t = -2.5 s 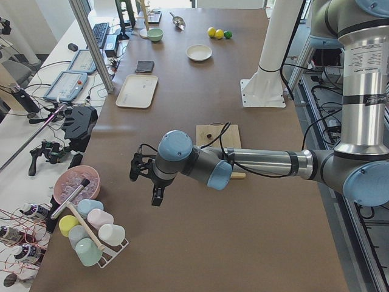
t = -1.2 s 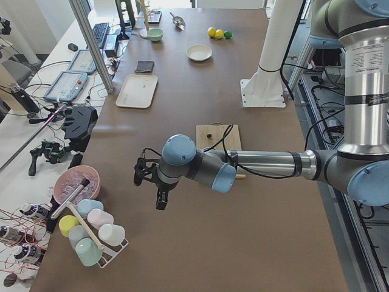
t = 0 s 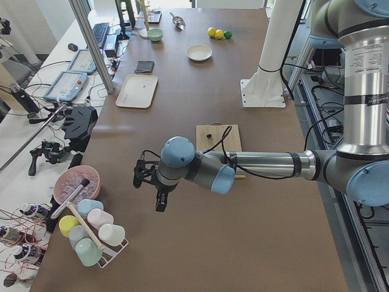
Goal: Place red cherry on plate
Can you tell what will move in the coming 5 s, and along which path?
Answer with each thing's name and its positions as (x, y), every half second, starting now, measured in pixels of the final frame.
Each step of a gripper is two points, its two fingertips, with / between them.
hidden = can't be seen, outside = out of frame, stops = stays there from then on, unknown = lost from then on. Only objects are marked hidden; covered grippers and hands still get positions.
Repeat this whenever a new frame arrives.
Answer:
robot's right gripper: (191, 3)/outside (191, 3)/outside (191, 4)/outside (188, 13)/(186, 9) (191, 33)/(188, 29) (197, 43)/(194, 39) (197, 46)/(194, 42) (195, 47)/(193, 43) (196, 49)/(193, 45) stops

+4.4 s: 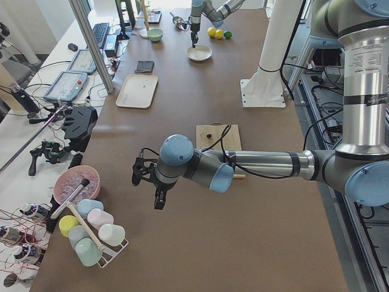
cream round plate: (199, 53) (198, 51) (194, 51) (191, 56) (192, 73) (193, 90) (193, 93) stops
robot's left gripper: (157, 204)/(161, 182) (159, 205)/(162, 183) (159, 205)/(162, 182) (159, 205)/(162, 183) (160, 207)/(163, 185) (160, 208)/(163, 186) (159, 205)/(161, 183) (151, 194)/(155, 172) (155, 179)/(161, 158) (169, 169)/(171, 150) (181, 152)/(183, 136)
robot's right gripper: (194, 49)/(194, 48) (194, 48)/(194, 47) (190, 45)/(189, 45) (187, 61)/(187, 60) (192, 77)/(192, 77) (194, 83)/(194, 82) (188, 78)/(189, 75) (177, 61)/(179, 58) (168, 36)/(170, 33) (170, 20)/(172, 17) (175, 16)/(176, 13)

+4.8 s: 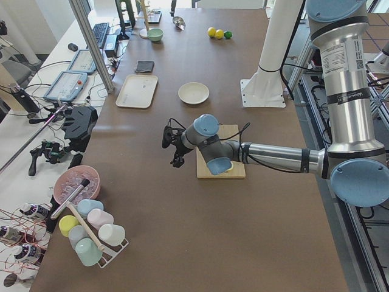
robot's left gripper: (175, 160)/(177, 143) (193, 138)/(196, 124) (206, 129)/(209, 116) (208, 132)/(210, 120) (208, 137)/(211, 126) (208, 140)/(210, 129) (208, 139)/(209, 132) (208, 137)/(209, 132) (206, 135)/(206, 134) (194, 122)/(194, 121) (189, 95)/(189, 94)

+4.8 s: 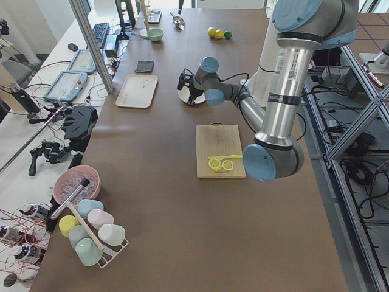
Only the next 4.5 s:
robot's left gripper: (189, 106)/(190, 105) (191, 89)/(191, 88) (189, 91)/(190, 90) (189, 94)/(190, 86) (174, 97)/(176, 86) (153, 118)/(157, 107) (148, 147)/(151, 133) (148, 189)/(153, 171) (150, 208)/(153, 186) (152, 211)/(155, 189)
robot's right gripper: (180, 15)/(181, 12) (180, 15)/(181, 11) (180, 15)/(181, 11) (180, 15)/(181, 12) (182, 13)/(183, 8) (189, 6)/(188, 1) stops

